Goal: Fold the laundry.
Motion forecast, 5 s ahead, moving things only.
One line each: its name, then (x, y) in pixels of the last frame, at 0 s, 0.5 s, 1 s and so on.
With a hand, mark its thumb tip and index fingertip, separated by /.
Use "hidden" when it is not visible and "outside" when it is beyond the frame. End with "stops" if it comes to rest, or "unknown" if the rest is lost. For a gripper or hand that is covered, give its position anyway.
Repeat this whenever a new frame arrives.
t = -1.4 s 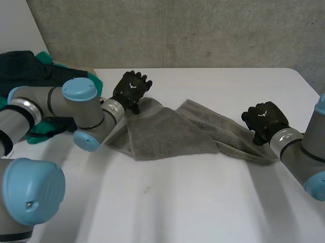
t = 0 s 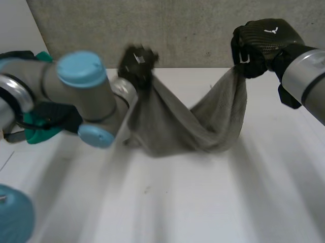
grey towel: (187, 117) (175, 123) (164, 128) (174, 82) (179, 108) (178, 121) (178, 127) (180, 127) (182, 127) (184, 122) (185, 100)
left black-gloved robot hand: (147, 84)/(153, 71) (143, 111)/(153, 86) (139, 137)/(153, 100) (122, 32)/(130, 21) (121, 115)/(130, 99) (117, 145)/(130, 125) (111, 147)/(127, 127) (107, 140)/(122, 121) (105, 130)/(116, 114) (100, 112)/(109, 98) (87, 63)/(95, 49)
right black-gloved robot hand: (242, 71)/(237, 64) (227, 58)/(224, 50) (212, 44)/(210, 35) (247, 24)/(246, 14) (248, 107)/(242, 99) (245, 137)/(240, 129) (245, 147)/(241, 139) (247, 149)/(239, 139) (249, 149)/(238, 138) (258, 136)/(245, 124) (293, 74)/(287, 63)

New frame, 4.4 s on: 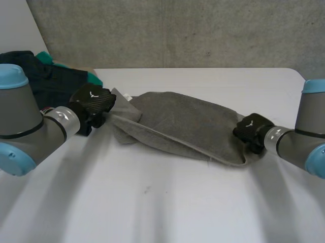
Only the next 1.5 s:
grey towel: (184, 127) (185, 104) (193, 23) (187, 104)
left black-gloved robot hand: (103, 121)/(112, 107) (89, 72)/(98, 59) outside (108, 120)/(115, 109)
right black-gloved robot hand: (251, 149)/(236, 136) (286, 87)/(279, 75) outside (283, 113)/(279, 105)

